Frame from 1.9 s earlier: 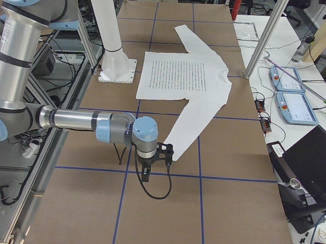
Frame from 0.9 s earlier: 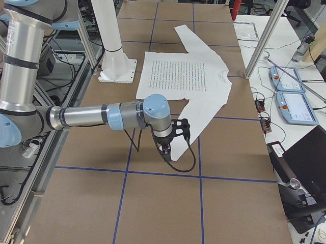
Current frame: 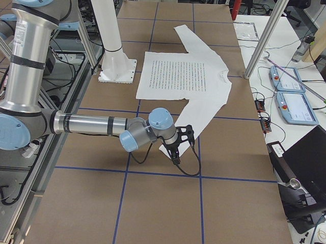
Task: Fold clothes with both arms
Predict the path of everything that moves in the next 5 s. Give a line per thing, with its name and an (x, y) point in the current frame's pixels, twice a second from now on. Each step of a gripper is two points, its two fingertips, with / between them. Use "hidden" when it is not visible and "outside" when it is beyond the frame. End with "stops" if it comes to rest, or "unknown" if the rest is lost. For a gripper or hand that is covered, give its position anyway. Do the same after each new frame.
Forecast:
robot's right gripper: (176, 145)/(179, 161) (177, 149)/(178, 164) (174, 152)/(175, 165) (177, 153)/(178, 164) (178, 153)/(179, 162) (177, 154)/(178, 162) (176, 154)/(177, 162) (176, 155)/(177, 156) (180, 141)/(180, 142) (191, 109)/(191, 109) (204, 73)/(204, 73)

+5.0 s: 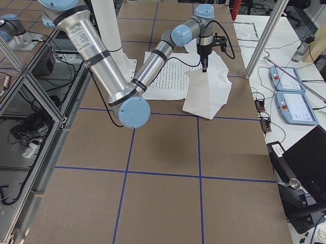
robot's left gripper: outside outside outside outside outside outside outside (192, 1)/(188, 5) (187, 14)/(182, 18) (179, 21)/(173, 24) (177, 24)/(172, 27)
robot's right gripper: (205, 71)/(205, 72) (212, 48)/(212, 48) (208, 45)/(208, 45) (204, 44)/(204, 44) (205, 39)/(204, 43) (210, 33)/(209, 40) (220, 43)/(220, 51) (224, 64)/(227, 74) (217, 86)/(221, 98) (210, 93)/(214, 106) (209, 95)/(212, 108)

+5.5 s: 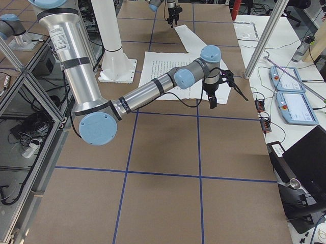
robot's left gripper: (176, 26)/(172, 28) (176, 27)/(172, 29) (175, 28)/(175, 28) (178, 26)/(178, 26) (198, 14)/(198, 14) (211, 14)/(211, 14) (207, 38)/(206, 38) (203, 55)/(203, 55) (191, 69)/(191, 69) (187, 70)/(182, 72) (198, 53)/(191, 57)
robot's right gripper: (208, 95)/(212, 108) (208, 95)/(212, 108) (208, 95)/(212, 108) (208, 94)/(212, 107) (208, 95)/(212, 108) (207, 96)/(211, 109) (206, 98)/(210, 111) (205, 99)/(209, 112) (204, 99)/(207, 113) (204, 98)/(207, 111) (202, 93)/(205, 106)

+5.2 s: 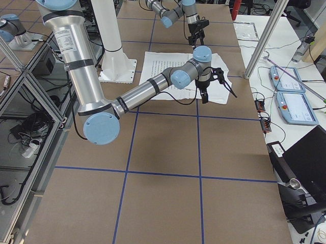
robot's left gripper: (202, 45)/(195, 50) (204, 25)/(195, 30) (202, 21)/(193, 26) (201, 21)/(193, 26) (201, 21)/(193, 26) (201, 21)/(192, 26) (200, 22)/(192, 27) (195, 20)/(188, 24) (177, 24)/(172, 27) (157, 37)/(154, 40) (148, 48)/(146, 51)
robot's right gripper: (201, 90)/(204, 102) (198, 82)/(199, 92) (196, 76)/(197, 84) (191, 81)/(193, 88) (188, 85)/(190, 91) (190, 90)/(193, 96) (192, 97)/(196, 104) (186, 80)/(189, 89) (172, 69)/(171, 80) (155, 72)/(152, 83) (146, 74)/(143, 85)

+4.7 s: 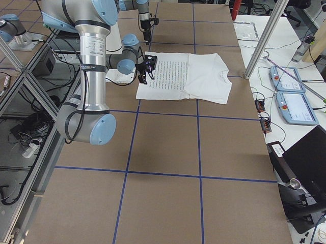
robot's left gripper: (150, 42)/(148, 46) (147, 50)/(146, 53) (147, 52)/(145, 54) (147, 52)/(146, 54) (147, 53)/(146, 54) (147, 53)/(146, 54) (147, 54)/(146, 54) (147, 52)/(147, 52) (149, 50)/(148, 50) stops
robot's right gripper: (150, 73)/(147, 84) (144, 74)/(141, 85) (144, 74)/(141, 85) (144, 75)/(141, 86) (143, 75)/(140, 86) (143, 75)/(140, 86) (143, 76)/(140, 87) (143, 82)/(140, 93) (141, 90)/(139, 97) (140, 95)/(139, 101) (140, 94)/(138, 100)

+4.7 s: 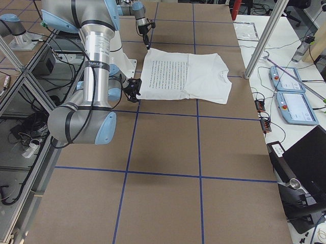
white long-sleeved printed shirt: (185, 77) (185, 77) (185, 77) (185, 77) (185, 76) (185, 75) (184, 74) (187, 75) (191, 76) stops
robot's left gripper: (149, 50)/(149, 50) (149, 50)/(149, 50) (149, 50)/(149, 50) (149, 50)/(149, 50) (148, 47)/(148, 47) (142, 28)/(142, 28) (154, 26)/(154, 26) (180, 27)/(180, 27) (197, 34)/(197, 34) (207, 47)/(207, 47) (208, 50)/(208, 50)
robot's right gripper: (140, 95)/(138, 101) (140, 94)/(138, 99) (140, 95)/(138, 99) (139, 96)/(139, 97) (138, 92)/(138, 93) (133, 75)/(132, 75) (150, 66)/(150, 66) (177, 65)/(177, 65) (197, 71)/(197, 72) (210, 79)/(210, 79) (213, 85)/(213, 86)

